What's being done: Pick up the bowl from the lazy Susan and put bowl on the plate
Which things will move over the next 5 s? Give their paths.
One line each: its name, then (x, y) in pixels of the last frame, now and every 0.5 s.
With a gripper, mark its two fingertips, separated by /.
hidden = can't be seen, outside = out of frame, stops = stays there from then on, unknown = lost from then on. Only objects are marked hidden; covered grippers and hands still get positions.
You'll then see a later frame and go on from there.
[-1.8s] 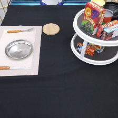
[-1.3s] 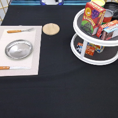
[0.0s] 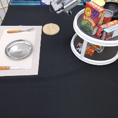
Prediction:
black bowl: (113, 11) (113, 11) (113, 11) (112, 10) (109, 9) (104, 9) (100, 9) (99, 9) stops
gripper: (71, 13)/(84, 5) (71, 19)/(84, 11) (70, 22)/(83, 15) (71, 24)/(83, 17) (71, 27)/(84, 20) (71, 30)/(84, 24) (72, 33)/(85, 27) (72, 33)/(85, 26) (69, 25)/(82, 17) (67, 21)/(79, 13) (71, 23)/(83, 15)

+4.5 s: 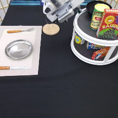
black bowl: (99, 9) (99, 9) (98, 9) (95, 11) (92, 12) (91, 13) stops
gripper: (67, 21)/(79, 13) (71, 23)/(83, 15) (71, 25)/(82, 18) (70, 28)/(82, 21) (71, 32)/(84, 25) (73, 35)/(86, 28) (73, 35)/(86, 27) (69, 26)/(83, 16) (70, 15)/(83, 4) (69, 12)/(82, 2) (75, 12)/(89, 6)

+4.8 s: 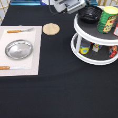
black bowl: (90, 14) (90, 14) (90, 14) (89, 14) (82, 6) (73, 6) (62, 13) (51, 20) (42, 28) (32, 36) (23, 44)
gripper: (72, 12)/(86, 5) (75, 13)/(89, 8) (77, 13)/(84, 11) (78, 13)/(79, 12) (72, 4)/(73, 4) (62, 2)/(63, 1) (52, 10)/(52, 10) (42, 15)/(43, 15) (39, 21)/(40, 21) (35, 28)/(35, 28) (27, 36)/(27, 36)

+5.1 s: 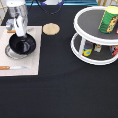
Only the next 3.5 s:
black bowl: (22, 44) (19, 43) (15, 42) (16, 44) (17, 46) (18, 47) (19, 47) (19, 47)
gripper: (26, 37)/(26, 37) (18, 35)/(18, 36) (18, 35)/(18, 35) (20, 37)/(20, 38) (21, 38)/(21, 38) (24, 38)/(23, 41) (22, 32)/(19, 39) (23, 20)/(23, 28)

